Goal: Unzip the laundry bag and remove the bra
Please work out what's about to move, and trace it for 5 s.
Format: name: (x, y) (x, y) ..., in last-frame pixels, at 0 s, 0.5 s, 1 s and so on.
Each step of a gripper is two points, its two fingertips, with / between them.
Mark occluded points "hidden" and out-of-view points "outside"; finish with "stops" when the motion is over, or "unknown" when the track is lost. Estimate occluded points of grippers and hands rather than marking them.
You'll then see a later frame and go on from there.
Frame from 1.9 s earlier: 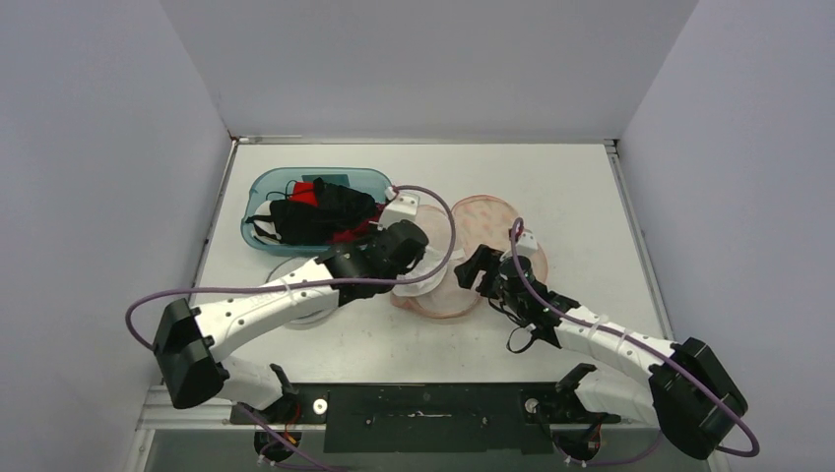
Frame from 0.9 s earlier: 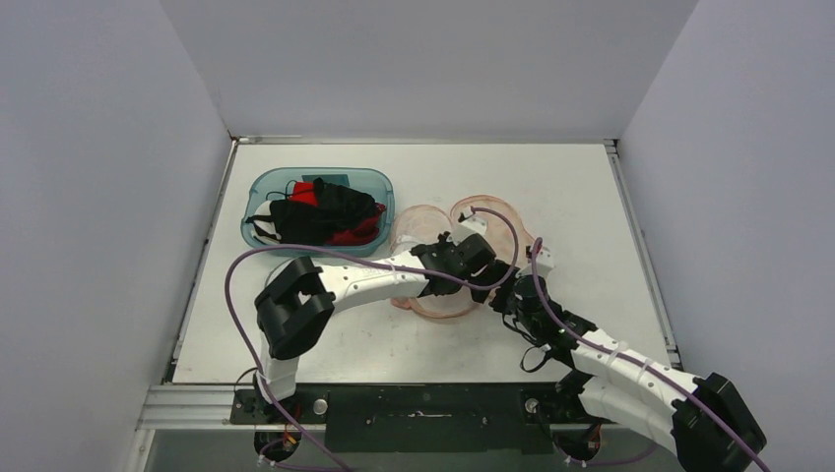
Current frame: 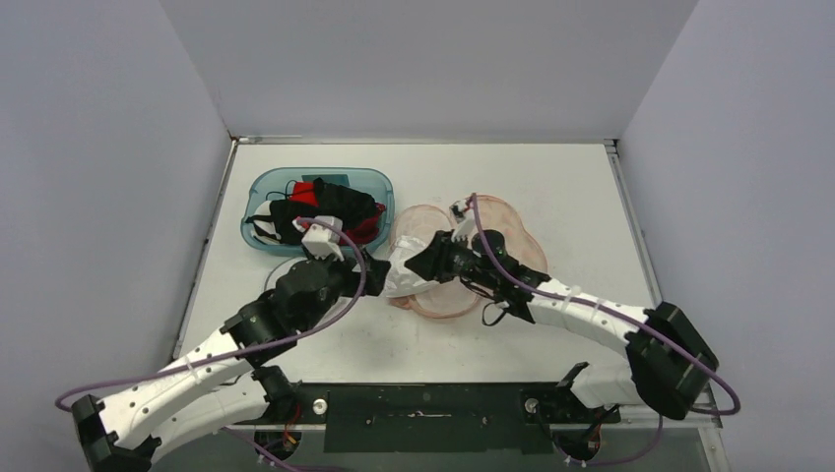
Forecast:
pink patterned laundry bag: (468, 256) (468, 256) (480, 249) (488, 246) stops
white bra: (415, 266) (415, 266) (428, 262) (438, 259) (443, 257) (446, 256) (446, 256) (446, 256) (449, 232) (406, 187) (378, 175)
robot's left gripper: (361, 259)/(390, 262) (368, 282)/(393, 279) (372, 286)/(397, 281) (376, 280)/(400, 276) (379, 279)/(404, 275) (409, 262)/(432, 258) (422, 274)/(438, 269) (434, 270)/(434, 270) (445, 244)/(445, 244) (405, 200)/(405, 200) (371, 154)/(371, 154)
robot's right gripper: (407, 262)/(413, 261) (402, 264)/(403, 264) (423, 265)/(423, 265) (424, 259)/(432, 260) (433, 245)/(453, 247) (466, 262)/(484, 267) (468, 257)/(485, 262) (469, 257)/(486, 262) (482, 248)/(500, 252) (488, 245)/(506, 249) (489, 246)/(507, 250)

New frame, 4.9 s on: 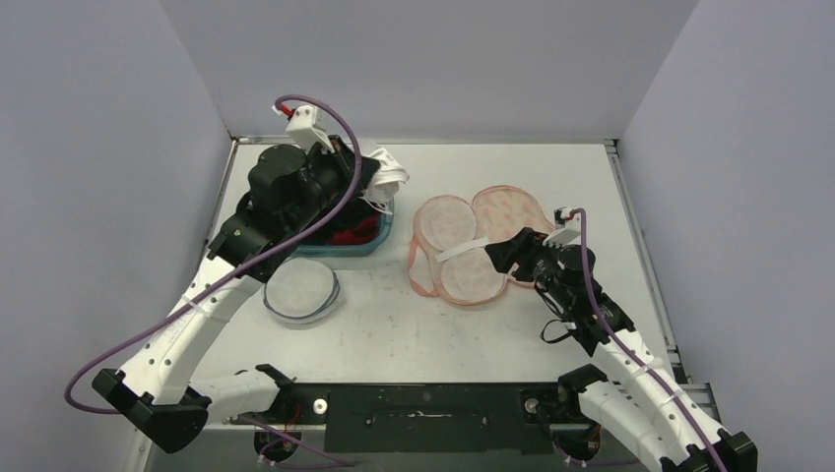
white bra: (381, 176) (359, 166) (347, 128) (350, 147) (345, 189) (337, 206) (337, 211) (335, 212) (329, 214) stops
robot's left gripper: (376, 160)/(376, 160) (338, 146)/(338, 146) (345, 113)/(345, 113) (343, 112)/(343, 112) (338, 183)/(338, 183) (330, 206)/(331, 206) (307, 208)/(329, 195) (347, 191)/(347, 191) (339, 217)/(339, 217) (333, 207)/(335, 206) (351, 208)/(374, 203)
robot's right gripper: (489, 246)/(507, 250) (486, 250)/(504, 253) (482, 256)/(500, 259) (482, 255)/(499, 258) (481, 262)/(498, 265) (479, 261)/(496, 265) (477, 263)/(494, 266) (477, 263)/(494, 266) (477, 263)/(494, 266) (477, 264)/(495, 267) (493, 245)/(523, 253)

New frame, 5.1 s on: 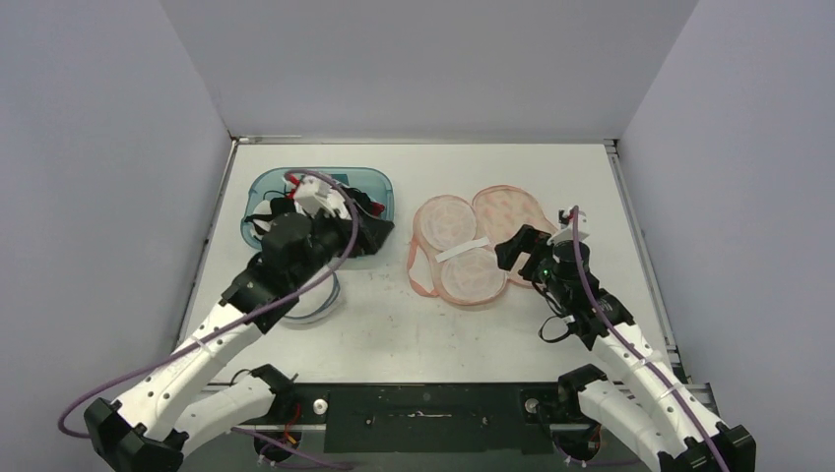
pink patterned laundry bag: (489, 245) (489, 245) (489, 245) (489, 245) (486, 245) (476, 249) (470, 253) (470, 253) (469, 255) (468, 259) (467, 263)
robot's left gripper: (366, 223)/(391, 222) (399, 293)/(428, 294) (395, 297)/(422, 295) (379, 301)/(408, 297) (359, 296)/(382, 284) (362, 295)/(388, 284) (373, 289)/(402, 282) (426, 282)/(451, 281) (428, 295)/(445, 294) (424, 300)/(439, 300) (414, 302)/(435, 303)
robot's right gripper: (498, 246)/(529, 255) (517, 271)/(543, 288) (487, 288)/(507, 301) (471, 286)/(489, 297) (470, 281)/(481, 290) (454, 298)/(458, 301) (458, 282)/(482, 294) (541, 270)/(562, 287) (538, 270)/(555, 283) (528, 236)/(548, 246) (516, 247)/(532, 251)

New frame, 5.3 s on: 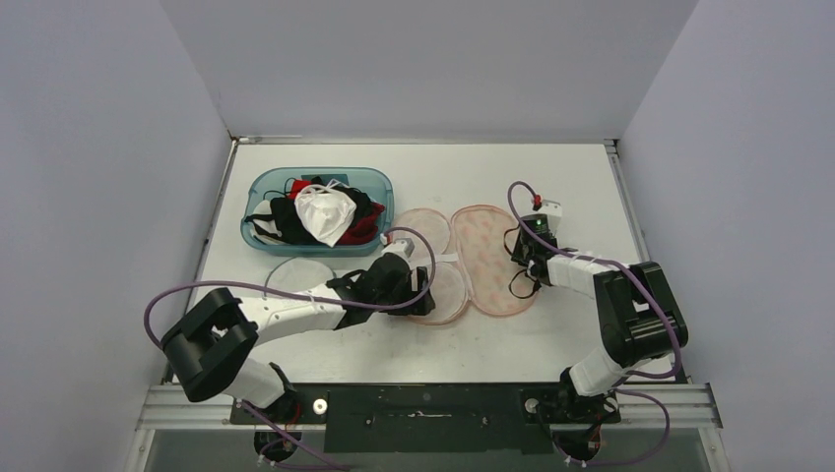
pink patterned laundry bag: (466, 263) (466, 263) (459, 263) (449, 263) (438, 263) (428, 264) (428, 266) (428, 266) (428, 266) (427, 265) (449, 269)
robot's left gripper: (409, 304)/(434, 305) (408, 298)/(433, 299) (409, 277)/(440, 277) (391, 274)/(420, 269) (361, 275)/(390, 267) (355, 281)/(384, 272) (353, 286)/(382, 277) (358, 288)/(387, 281) (378, 287)/(403, 282) (384, 292)/(396, 290) (419, 294)/(427, 294)
robot's right gripper: (521, 252)/(529, 254) (526, 251)/(526, 251) (506, 244)/(507, 244) (474, 242)/(474, 242) (430, 247)/(430, 247) (406, 253)/(406, 253) (384, 259)/(401, 267) (439, 222)/(460, 227) (464, 274)/(481, 280) (444, 279)/(452, 281) (476, 274)/(478, 275)

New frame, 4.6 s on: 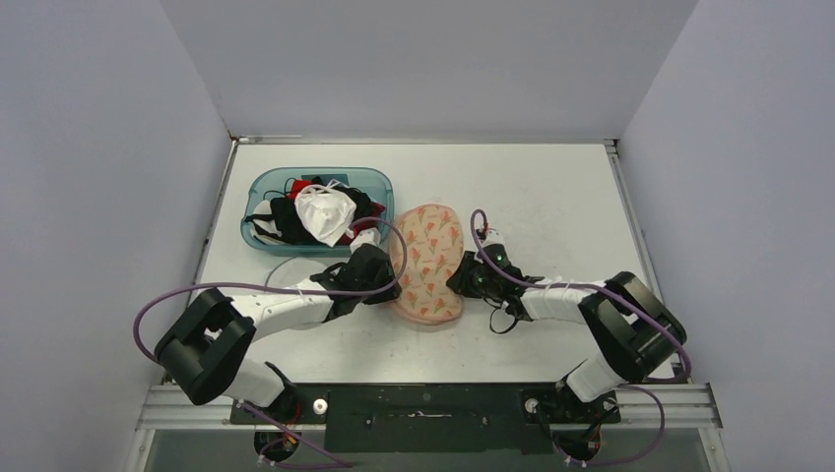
pink patterned laundry bag: (427, 265) (457, 271) (469, 275) (468, 275) (468, 275) (468, 275) (468, 274) (464, 275) (457, 274) stops
robot's left gripper: (390, 291)/(399, 289) (427, 296)/(435, 296) (422, 277)/(440, 277) (438, 251)/(453, 253) (440, 246)/(456, 248) (442, 256)/(450, 257) (448, 255)/(448, 255) (447, 250)/(447, 250) (427, 262)/(427, 262) (414, 250)/(435, 250) (458, 257)/(459, 257)
robot's right gripper: (449, 282)/(452, 282) (481, 274)/(493, 276) (490, 276)/(512, 279) (488, 279)/(506, 282) (488, 280)/(507, 283) (491, 279)/(510, 282) (495, 279)/(514, 282) (495, 285)/(513, 288) (495, 285)/(513, 289) (491, 286)/(511, 289) (472, 287)/(492, 285)

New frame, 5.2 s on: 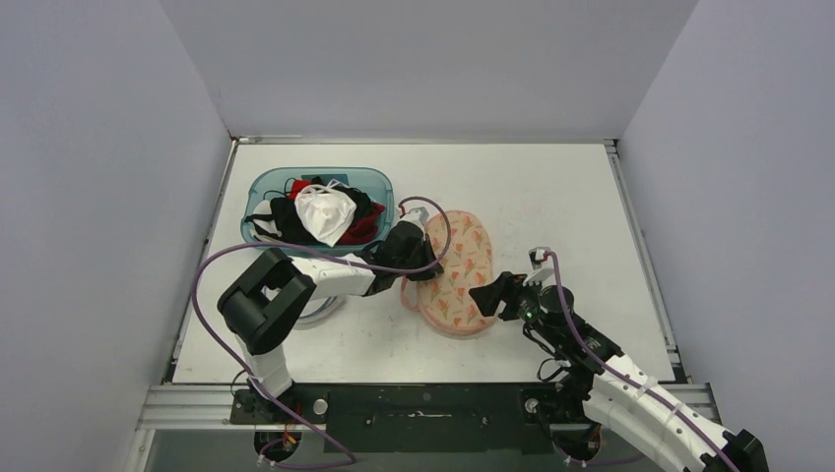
pink patterned laundry bag: (454, 274) (453, 271) (446, 274) (444, 274) (444, 274) (450, 259) (461, 219) (461, 213) stops
robot's left gripper: (443, 269)/(443, 269) (433, 271)/(433, 271) (426, 269)/(427, 269) (386, 280)/(394, 279) (367, 297)/(375, 296) (368, 303)/(378, 302) (361, 301)/(372, 299) (335, 296)/(361, 290) (311, 263)/(348, 259) (289, 224)/(332, 221) (328, 238)/(367, 238)
robot's right gripper: (472, 290)/(491, 289) (473, 292)/(492, 292) (478, 289)/(499, 289) (474, 288)/(501, 292) (467, 281)/(485, 286) (487, 278)/(489, 279) (481, 238)/(486, 241) (468, 220)/(499, 232) (481, 236)/(514, 242) (501, 222)/(537, 230) (508, 225)/(544, 235)

